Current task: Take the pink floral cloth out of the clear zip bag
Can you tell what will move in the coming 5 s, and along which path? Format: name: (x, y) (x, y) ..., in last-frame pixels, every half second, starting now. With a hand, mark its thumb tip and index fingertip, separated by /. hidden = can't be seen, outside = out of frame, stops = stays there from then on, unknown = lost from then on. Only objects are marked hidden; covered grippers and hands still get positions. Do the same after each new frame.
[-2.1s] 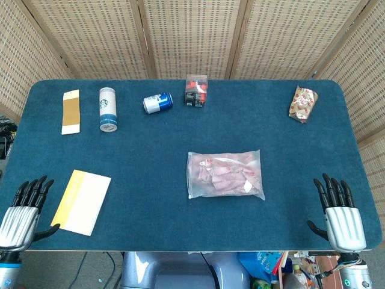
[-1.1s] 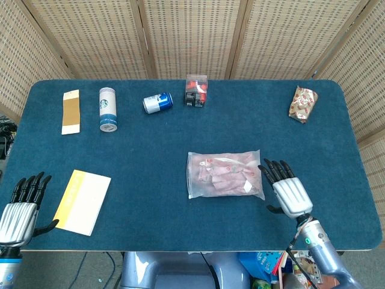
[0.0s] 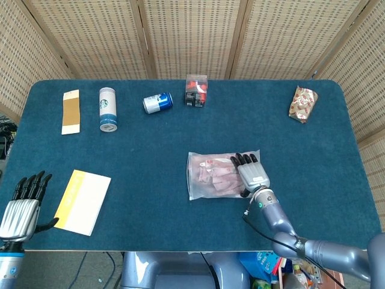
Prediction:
clear zip bag: (225, 175) (218, 175) (195, 176) (176, 170) (170, 169) (167, 169) (167, 170) (170, 171) (171, 172) (175, 176) (180, 178)
pink floral cloth: (227, 175) (219, 176) (197, 176) (179, 170) (173, 170) (170, 170) (171, 170) (173, 171) (174, 172) (177, 176) (182, 178)
left robot hand: (59, 218)/(52, 175) (62, 215)/(56, 171) (78, 198)/(75, 153) (103, 175)/(103, 132) (126, 172)/(129, 145) (135, 176)/(143, 148) (141, 176)/(151, 151) (149, 175)/(158, 155) (152, 174)/(160, 158) (157, 173)/(164, 160) (164, 172)/(170, 160)
right robot hand: (241, 194)/(231, 157) (234, 188)/(228, 166) (216, 187)/(208, 166) (198, 182)/(190, 160) (191, 182)/(184, 160) (189, 183)/(182, 161) (187, 183)/(181, 161) (188, 183)/(182, 160) (189, 185)/(183, 161) (216, 188)/(204, 156) (245, 190)/(228, 164)

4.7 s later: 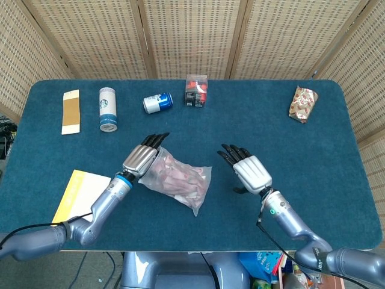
clear zip bag: (177, 179) (183, 177) (189, 174) (190, 173) (189, 173) (189, 173) (190, 173) (205, 168) (234, 157) (245, 158) (245, 161)
pink floral cloth: (179, 179) (185, 177) (190, 174) (191, 172) (190, 173) (191, 172) (190, 172) (177, 164) (149, 147) (141, 147) (134, 149)
left robot hand: (159, 173)/(166, 161) (167, 171)/(173, 159) (172, 169)/(178, 157) (173, 169)/(178, 157) (171, 169)/(177, 158) (170, 168)/(175, 157) (166, 166)/(171, 154) (150, 157)/(155, 141) (120, 141)/(123, 119) (98, 137)/(99, 116) (84, 144)/(83, 117)
right robot hand: (233, 190)/(217, 152) (253, 190)/(235, 172) (221, 207)/(224, 198) (202, 207)/(214, 201) (197, 202)/(207, 196) (199, 201)/(205, 194) (204, 200)/(207, 193) (223, 191)/(228, 184) (258, 174)/(266, 167) (269, 171)/(278, 163) (276, 173)/(280, 160)

